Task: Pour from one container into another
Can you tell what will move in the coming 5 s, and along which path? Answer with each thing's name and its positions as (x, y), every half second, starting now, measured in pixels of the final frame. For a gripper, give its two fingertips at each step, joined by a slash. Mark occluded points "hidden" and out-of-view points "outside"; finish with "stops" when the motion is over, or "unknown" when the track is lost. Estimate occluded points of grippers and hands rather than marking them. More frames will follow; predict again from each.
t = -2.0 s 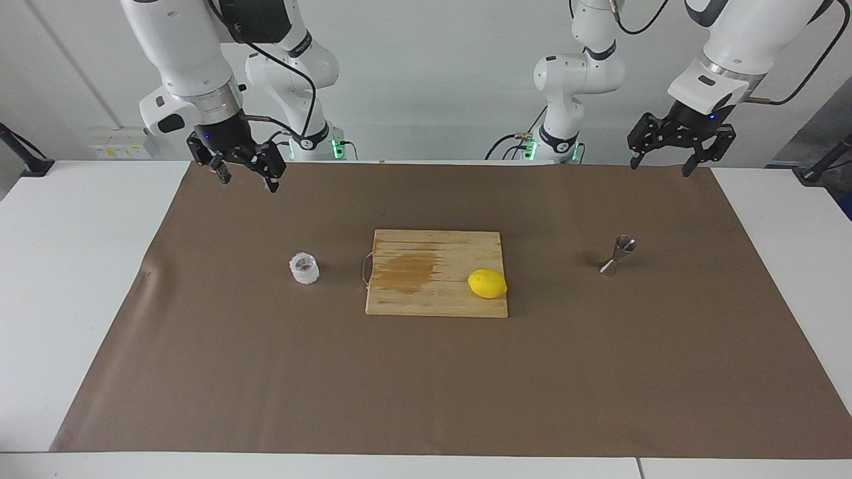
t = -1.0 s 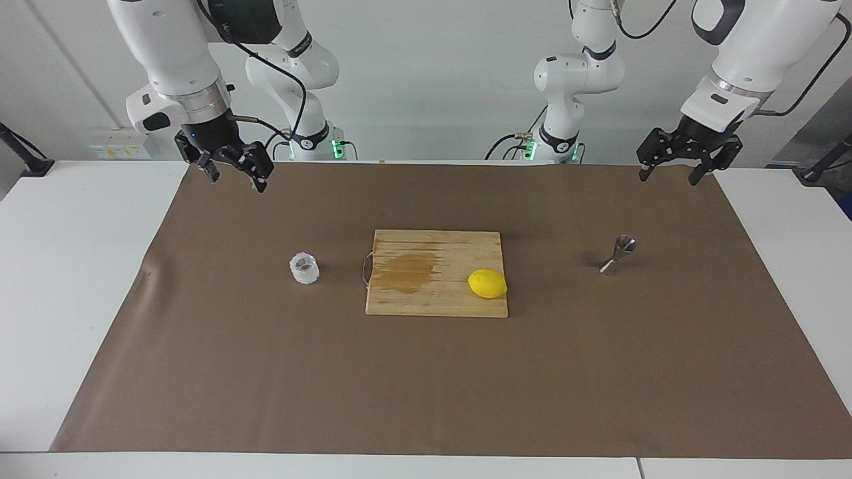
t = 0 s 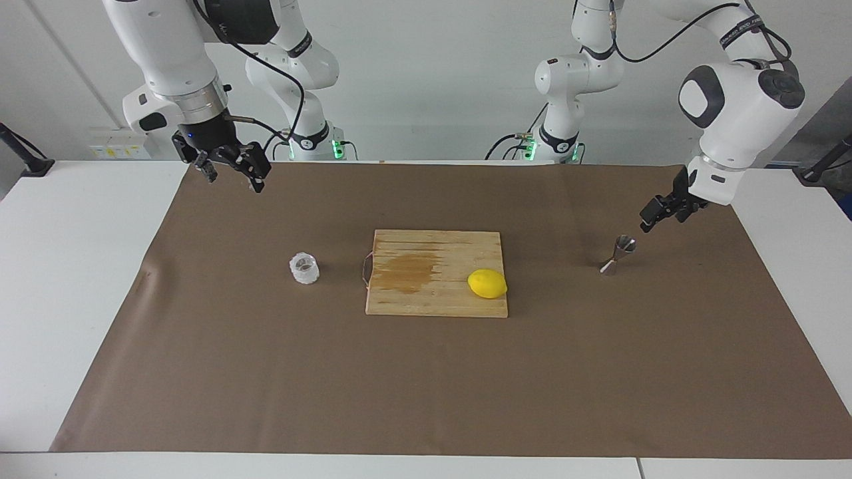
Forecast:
robot's left gripper: (648, 228)/(681, 219) (633, 238)/(658, 225) (622, 248)/(643, 233) (623, 254)/(637, 234) (627, 263)/(628, 236) (628, 264)/(625, 236) (628, 267)/(624, 239) (626, 267)/(622, 242) (624, 265)/(622, 247) stops

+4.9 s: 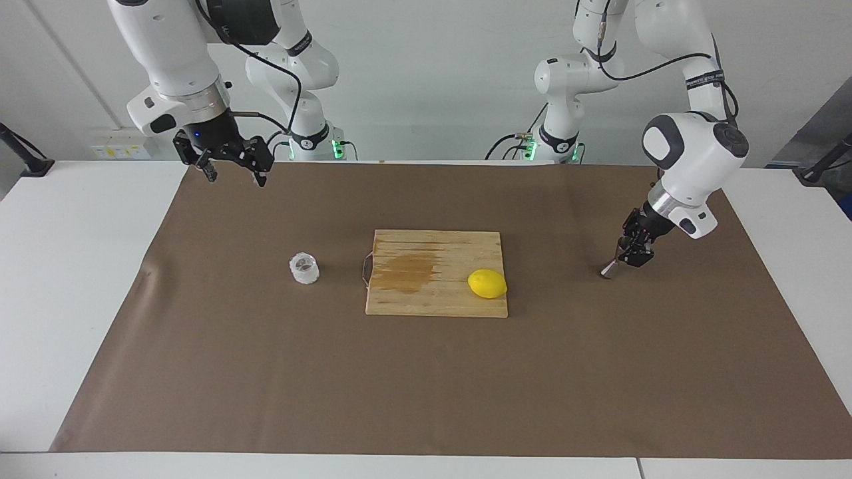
metal jigger: (618, 259) (597, 247) (520, 233) (480, 233) (454, 238) (434, 251) (423, 257) (418, 256) stops
robot's left gripper: (625, 260)/(624, 248) (599, 248)/(600, 237) (525, 232)/(527, 221) (476, 234)/(477, 223) (453, 240)/(455, 228) (434, 260)/(435, 248) (422, 262)/(424, 250) (415, 262)/(417, 250) (413, 262)/(416, 250) (413, 268)/(419, 239) (420, 257)/(428, 228)
robot's right gripper: (215, 178)/(261, 183) (214, 179)/(261, 183) (215, 179)/(261, 184) (218, 180)/(264, 184) (220, 188)/(268, 187) (228, 200)/(273, 187) (235, 213)/(273, 190) (249, 230)/(276, 200) (260, 239)/(280, 207) (268, 244)/(285, 211) (268, 245)/(282, 212)

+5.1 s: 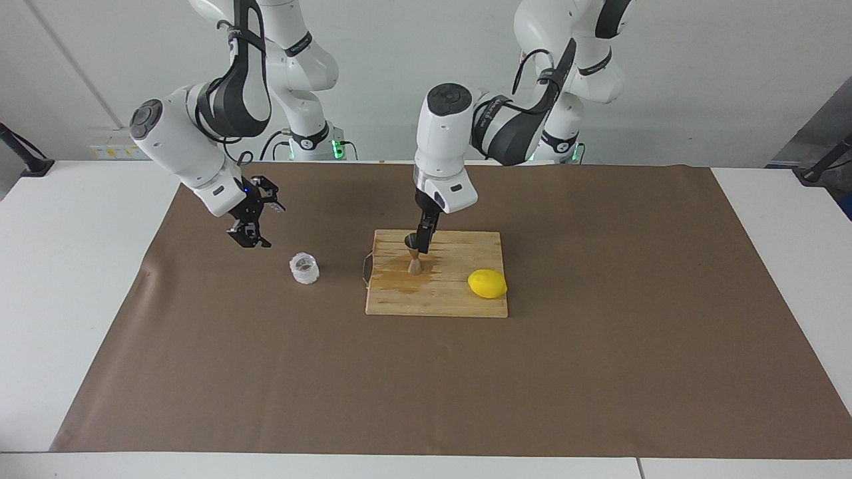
small clear glass cup: (304, 269) (304, 269) (304, 269) (304, 269) (304, 269) (304, 269) (304, 269) (304, 269) (306, 269) (314, 269) (333, 264)
robot's left gripper: (423, 252)/(432, 223) (453, 239)/(464, 211) (496, 227)/(514, 201) (533, 211)/(557, 190) (562, 211)/(591, 193) (590, 210)/(625, 198) (619, 205)/(663, 205) (630, 186)/(677, 191) stops
robot's right gripper: (268, 245)/(281, 212) (270, 250)/(281, 218) (273, 269)/(283, 239) (280, 280)/(289, 249) (292, 285)/(301, 256) (300, 288)/(308, 258) (303, 288)/(311, 258) (304, 287)/(311, 260) (307, 283)/(312, 267) (315, 284)/(320, 267) (335, 280)/(339, 262)

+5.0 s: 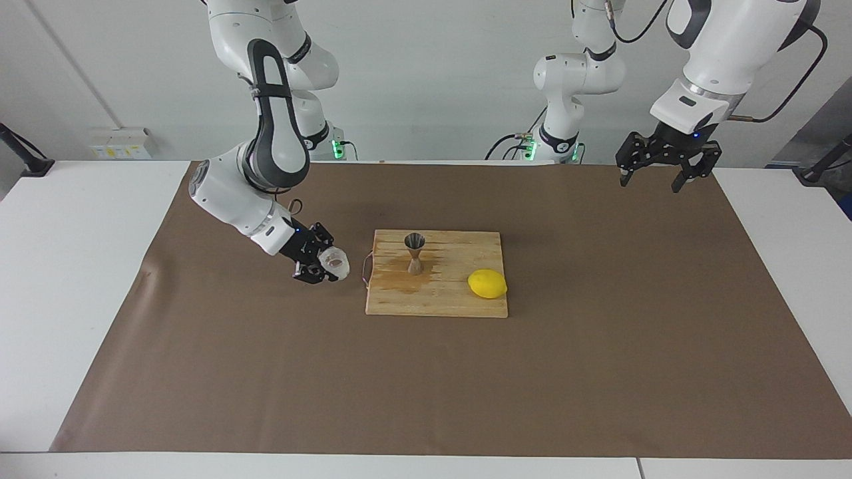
small clear glass cup: (334, 263) (341, 258) (342, 258) (346, 255) (346, 255) (357, 253) (369, 249) (373, 248) (380, 245) (387, 241) (393, 240)
robot's right gripper: (335, 279)/(340, 262) (342, 276)/(347, 258) (347, 273)/(351, 255) (347, 273)/(352, 255) (348, 273)/(352, 255) (357, 270)/(360, 253) (366, 268)/(368, 251) (372, 266)/(373, 249) (378, 262)/(379, 245) (382, 258)/(382, 242) (390, 257)/(388, 241)

